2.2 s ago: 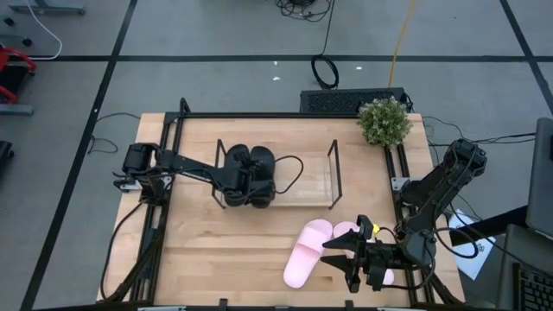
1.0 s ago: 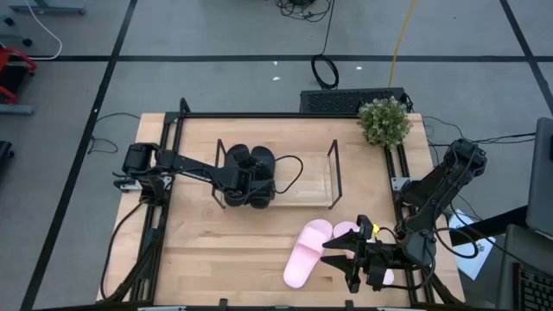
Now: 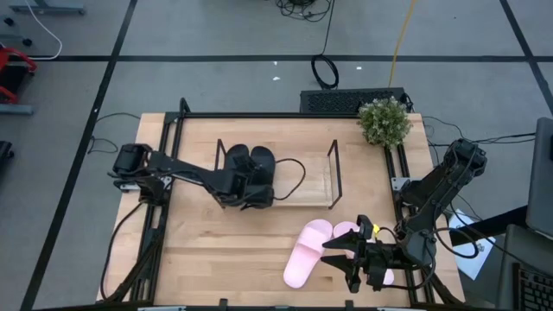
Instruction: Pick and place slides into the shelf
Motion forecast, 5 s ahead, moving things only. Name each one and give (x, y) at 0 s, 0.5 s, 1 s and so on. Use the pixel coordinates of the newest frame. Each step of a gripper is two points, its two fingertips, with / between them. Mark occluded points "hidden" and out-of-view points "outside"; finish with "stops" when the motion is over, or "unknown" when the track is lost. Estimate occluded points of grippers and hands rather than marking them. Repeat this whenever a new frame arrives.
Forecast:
pink slide sandal: (308, 253) (308, 253) (308, 253) (308, 253) (308, 253) (303, 251) (297, 223) (295, 188) (298, 173) (291, 176) (289, 176)
robot's left gripper: (260, 163)/(265, 175) (273, 225)/(273, 241) (298, 240)/(296, 255) (308, 237)/(307, 252) (307, 235)/(306, 244) (306, 236)/(306, 236) (285, 201)/(285, 201) (288, 167)/(288, 167) (292, 158)/(292, 158) (285, 161)/(285, 161) (284, 161)/(284, 161)
robot's right gripper: (321, 258)/(323, 245) (320, 257)/(323, 244) (324, 260)/(326, 247) (325, 262)/(327, 248) (325, 262)/(327, 249) (325, 262)/(327, 249) (327, 261)/(329, 248) (349, 246)/(355, 233) (345, 239)/(352, 226) stops

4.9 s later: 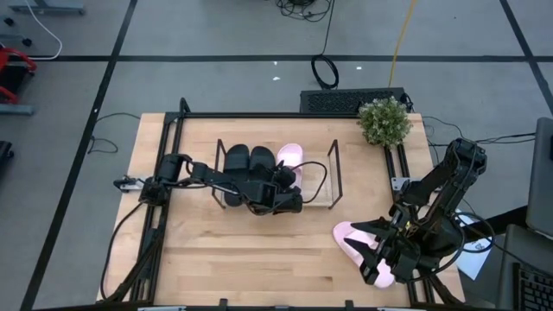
robot's left gripper: (285, 161)/(285, 161) (283, 160)/(283, 160) (283, 161)/(284, 162) (282, 161)/(286, 165) (284, 164)/(288, 169) (278, 184)/(282, 190) (266, 214)/(269, 222) (264, 217)/(267, 225) (266, 212)/(269, 220) stops
robot's right gripper: (345, 238)/(351, 225) (345, 238)/(351, 225) (345, 238)/(351, 225) (345, 238)/(351, 225) (345, 238)/(351, 225) (343, 238)/(348, 226) (354, 256)/(358, 243) (385, 277)/(387, 263) (402, 280)/(403, 265) (385, 234)/(388, 220) (369, 225)/(372, 213)

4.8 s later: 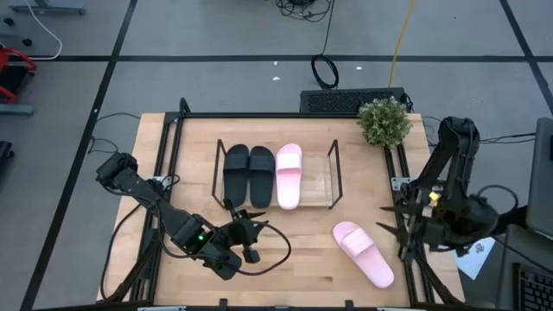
robot's left gripper: (267, 212)/(270, 220) (268, 207)/(271, 215) (269, 205)/(272, 212) (269, 202)/(272, 209) (270, 177)/(274, 184) (283, 178)/(287, 184) (284, 179)/(289, 185) (285, 177)/(288, 183) (284, 173)/(288, 179) stops
robot's right gripper: (377, 223)/(380, 209) (366, 225)/(368, 214) (364, 232)/(363, 223) (356, 239)/(355, 233) (360, 241)/(358, 240) (365, 262)/(364, 265) (368, 261)/(369, 266) (364, 261)/(366, 265) (364, 261)/(365, 264) (365, 264)/(367, 267) (363, 248)/(362, 251)

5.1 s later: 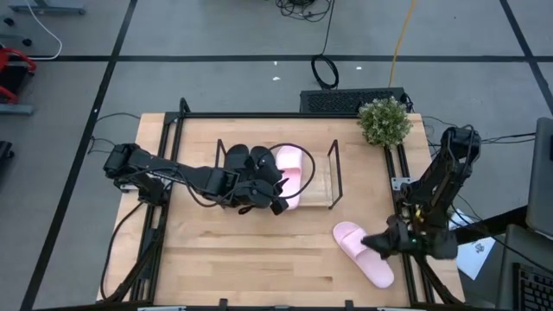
robot's left gripper: (285, 171)/(289, 177) (285, 173)/(289, 179) (275, 165)/(279, 172) (273, 174)/(276, 182) (273, 175)/(276, 182) (273, 175)/(276, 182) (273, 174)/(276, 181) stops
robot's right gripper: (363, 239)/(361, 241) (375, 208)/(367, 205) (465, 225)/(455, 208) (518, 143)/(514, 120) (422, 178)/(423, 158) (372, 205)/(367, 190) (344, 155)/(343, 143) (323, 138)/(325, 129) (334, 141)/(336, 132) (332, 147)/(334, 139) (335, 180)/(334, 172)

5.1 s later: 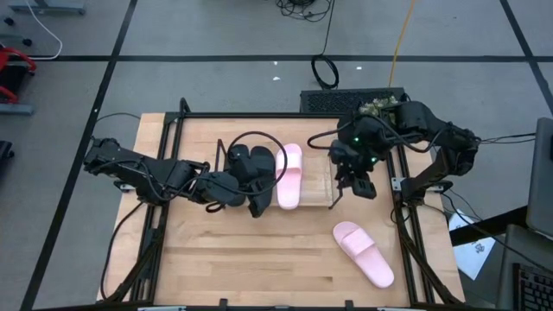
pink slide sandal: (363, 254) (363, 254) (363, 254) (363, 254) (363, 254) (363, 254) (363, 254) (359, 251) (357, 248) (358, 244) (357, 242)
robot's right gripper: (337, 188)/(336, 181) (346, 210)/(342, 203) (376, 234)/(374, 227) (380, 256)/(377, 248) (378, 262)/(375, 255) (372, 256)/(370, 249) (369, 254)/(367, 247) (360, 245)/(358, 238) (358, 241)/(357, 234) (357, 235)/(356, 229) (357, 233)/(357, 230)

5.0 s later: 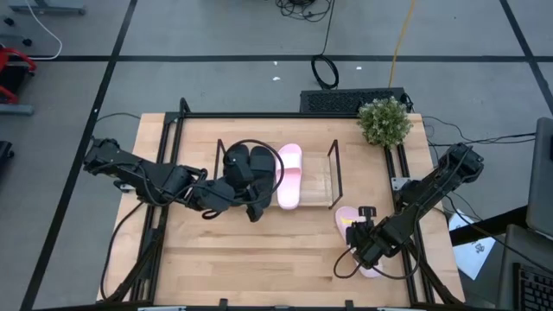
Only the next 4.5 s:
pink slide sandal: (357, 242) (355, 236) (358, 244) (349, 261) (329, 256) (308, 221) (309, 188) (311, 162) (315, 165) (312, 172)
robot's left gripper: (271, 172)/(274, 180) (271, 173)/(274, 180) (270, 176)/(274, 184) (270, 176)/(274, 184) (262, 168)/(266, 175) (229, 139)/(234, 147) (218, 129)/(223, 136) stops
robot's right gripper: (357, 233)/(357, 230) (355, 229)/(355, 229) (361, 233)/(361, 233) (362, 250)/(362, 250) (333, 249)/(333, 248) (305, 191)/(305, 191) (305, 156)/(305, 156) (321, 149)/(321, 149) (324, 153)/(324, 153) (320, 158)/(320, 158)

